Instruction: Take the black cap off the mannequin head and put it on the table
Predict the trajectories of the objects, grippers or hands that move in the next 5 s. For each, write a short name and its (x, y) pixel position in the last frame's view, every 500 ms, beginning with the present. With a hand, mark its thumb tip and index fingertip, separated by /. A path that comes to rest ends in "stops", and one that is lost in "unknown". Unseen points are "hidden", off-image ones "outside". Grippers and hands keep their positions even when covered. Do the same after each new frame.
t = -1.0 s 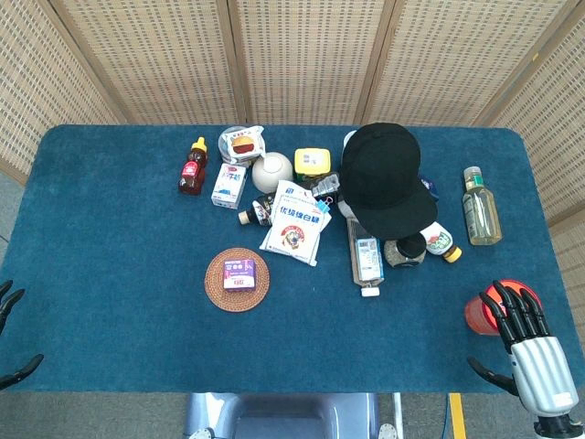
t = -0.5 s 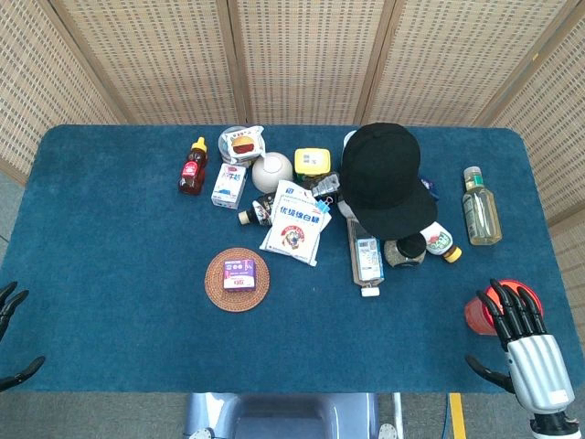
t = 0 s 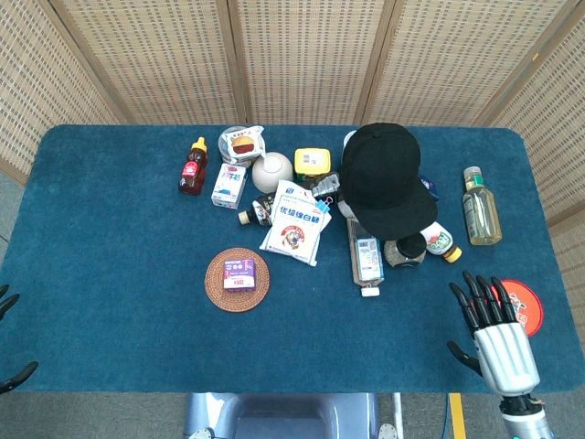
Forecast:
black baseball cap: (386, 181) (386, 181) (386, 181) (386, 181) (385, 181) (382, 179) (378, 163) (373, 114) (354, 107) (300, 154) (290, 188)
left robot hand: (37, 363)/(18, 295) (35, 360)/(16, 292) (32, 361)/(14, 292) (32, 359)/(12, 291) (37, 358)/(19, 289) (38, 356)/(21, 287) (37, 356)/(21, 287) (37, 353)/(18, 284) stops
right robot hand: (449, 343)/(452, 284) (427, 282)/(425, 241) (404, 245)/(411, 210) (402, 239)/(409, 208) (401, 230)/(392, 215) (394, 230)/(383, 216) (384, 203)/(371, 189) (367, 149)/(355, 134) (348, 152)/(333, 138) (298, 204)/(281, 193) (290, 233)/(273, 225)

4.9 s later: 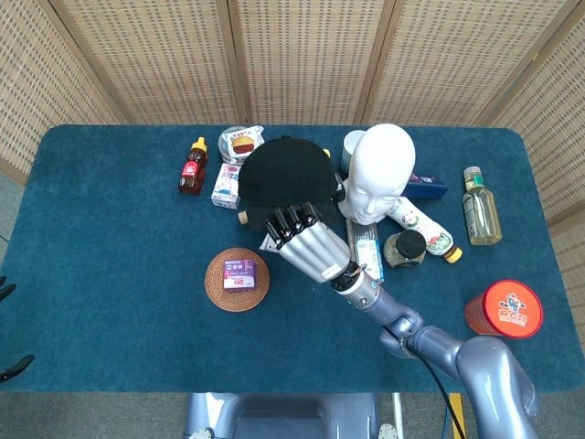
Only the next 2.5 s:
black baseball cap: (288, 185) (301, 200) (309, 230) (316, 266) (320, 288) (320, 288)
left robot hand: (34, 356)/(16, 285) (37, 355)/(19, 285) (40, 357)/(25, 287) stops
right robot hand: (286, 230)/(269, 222) (305, 243)/(290, 235) (322, 281)/(304, 245) (373, 291)/(351, 247) (416, 297)/(394, 250) (436, 296)/(418, 253)

